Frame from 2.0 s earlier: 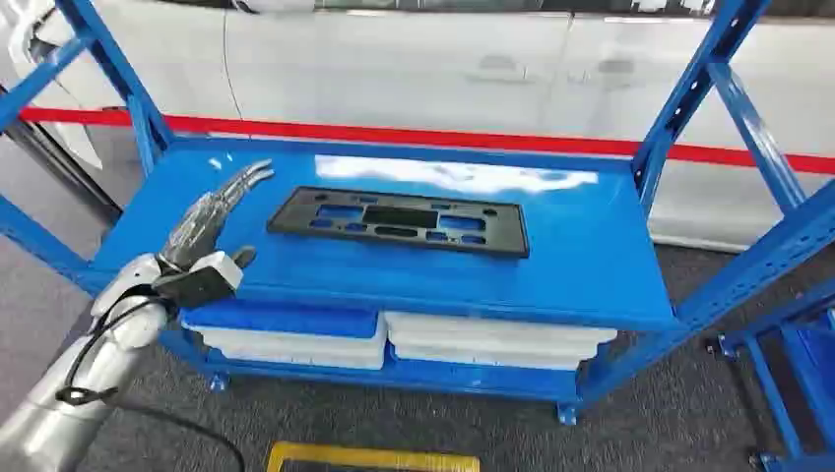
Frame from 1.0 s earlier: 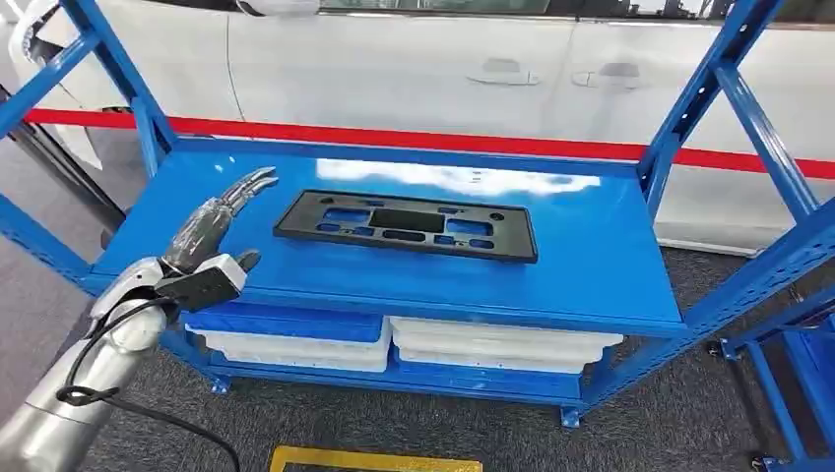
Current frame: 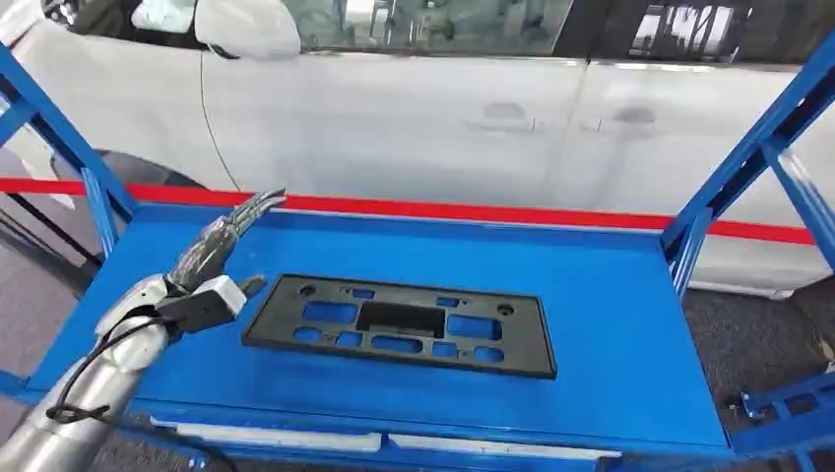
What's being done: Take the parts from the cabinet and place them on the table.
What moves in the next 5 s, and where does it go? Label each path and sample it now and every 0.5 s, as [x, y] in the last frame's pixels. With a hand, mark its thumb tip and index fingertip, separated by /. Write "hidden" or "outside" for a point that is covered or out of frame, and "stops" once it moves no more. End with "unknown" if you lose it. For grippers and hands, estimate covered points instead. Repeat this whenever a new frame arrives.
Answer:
black license plate holder: [401, 323] [385, 334] [393, 335] [393, 334] [394, 333] [390, 321] [379, 293] [374, 282] [367, 277] [357, 268] [344, 246]
left robot hand: [264, 279]/[286, 198] [265, 284]/[290, 201] [300, 361]/[311, 263] [310, 357]/[328, 274] [320, 352]/[346, 284] [324, 340]/[350, 290] [319, 315]/[335, 287] [316, 306]/[328, 286] [311, 309]/[323, 283] [302, 312]/[314, 277] [290, 301]/[296, 258]

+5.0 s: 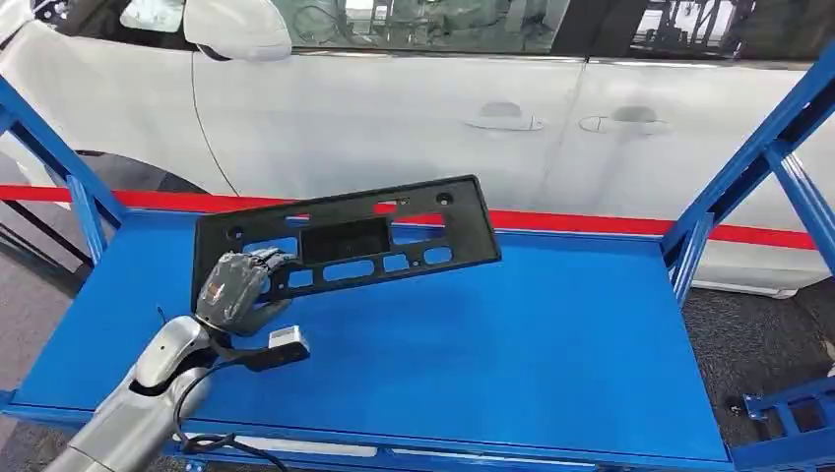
black license plate holder: [344, 246] [334, 230] [337, 233] [343, 241] [333, 231] [312, 235] [292, 239] [325, 244] [350, 262] [347, 263] [321, 269]
left robot hand: [290, 301]/[296, 258] [274, 290]/[281, 248] [273, 295]/[281, 252] [274, 306]/[280, 263] [260, 303]/[263, 257] [241, 312]/[243, 264] [220, 320]/[223, 271] [243, 316]/[249, 270] [259, 320]/[269, 275] [257, 325]/[271, 279] [236, 331]/[250, 286]

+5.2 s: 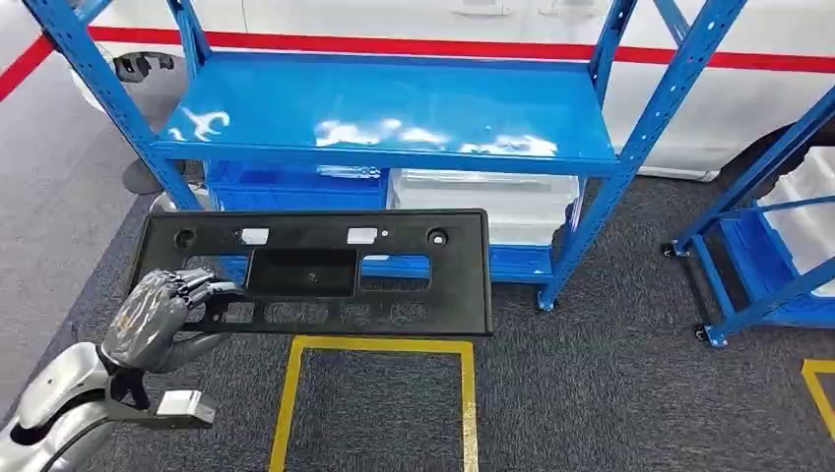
black license plate holder: [311, 271] [309, 271] [304, 275] [301, 279] [301, 284] [301, 287] [301, 286] [300, 281] [299, 277] [299, 274] [289, 265]
left robot hand: [228, 334]/[241, 288] [226, 336]/[240, 288] [221, 341]/[234, 294] [220, 345]/[234, 299] [222, 348]/[236, 304] [224, 351]/[238, 307] [223, 350]/[238, 306] [222, 347]/[237, 303] [222, 344]/[237, 299] [223, 342]/[236, 297] [216, 336]/[230, 291]

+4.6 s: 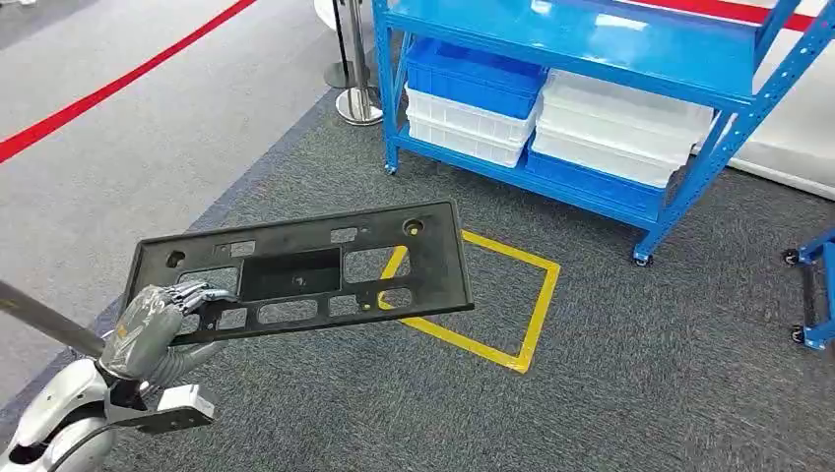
black license plate holder: [299, 274] [287, 263] [271, 253] [256, 242] [247, 235] [237, 228] [235, 226] [234, 228] [236, 237] [234, 237] [204, 219]
left robot hand: [223, 342]/[236, 296] [214, 335]/[228, 289] [201, 329]/[212, 283] [189, 323]/[198, 276] [182, 317]/[188, 270] [175, 310]/[177, 263] [168, 312]/[173, 263] [163, 319]/[171, 267] [163, 330]/[172, 278] [162, 333]/[169, 281] [144, 325]/[141, 271]

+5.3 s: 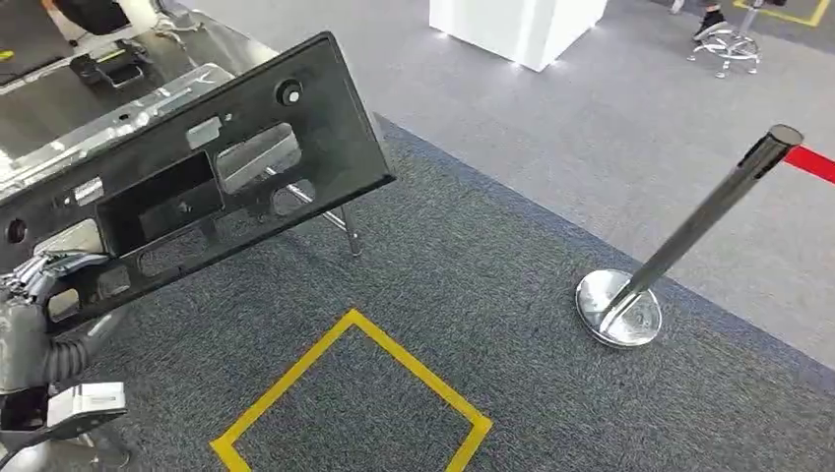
left robot hand: [123, 313]/[108, 258] [124, 305]/[108, 253] [125, 298]/[107, 248] [126, 292]/[108, 244] [131, 291]/[114, 242] [135, 289]/[119, 241] [136, 290]/[122, 242] stops

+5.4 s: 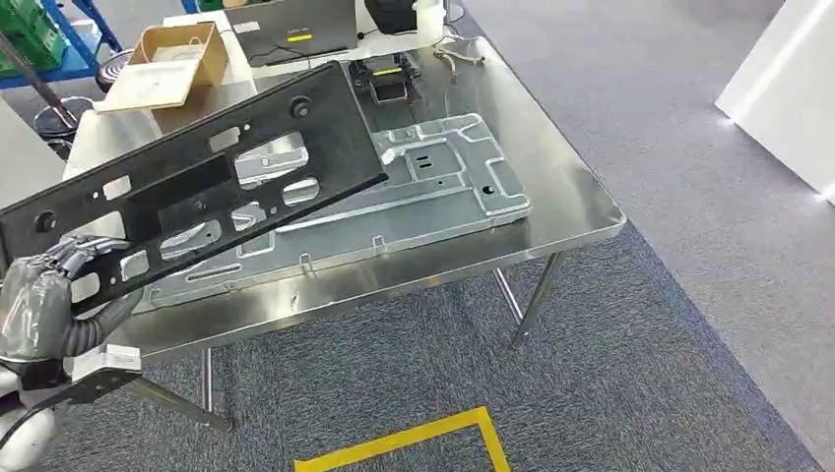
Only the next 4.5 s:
black license plate holder: [187, 194] [195, 201] [203, 208] [227, 215] [261, 220] [285, 246] [291, 254] stops
left robot hand: [142, 289]/[128, 244] [154, 287]/[136, 245] [165, 285]/[144, 246] [184, 277]/[174, 244] [209, 265]/[219, 241] [233, 283]/[242, 259] [233, 287]/[235, 242] [230, 287]/[213, 206] [195, 268]/[180, 175] [179, 261]/[163, 160]

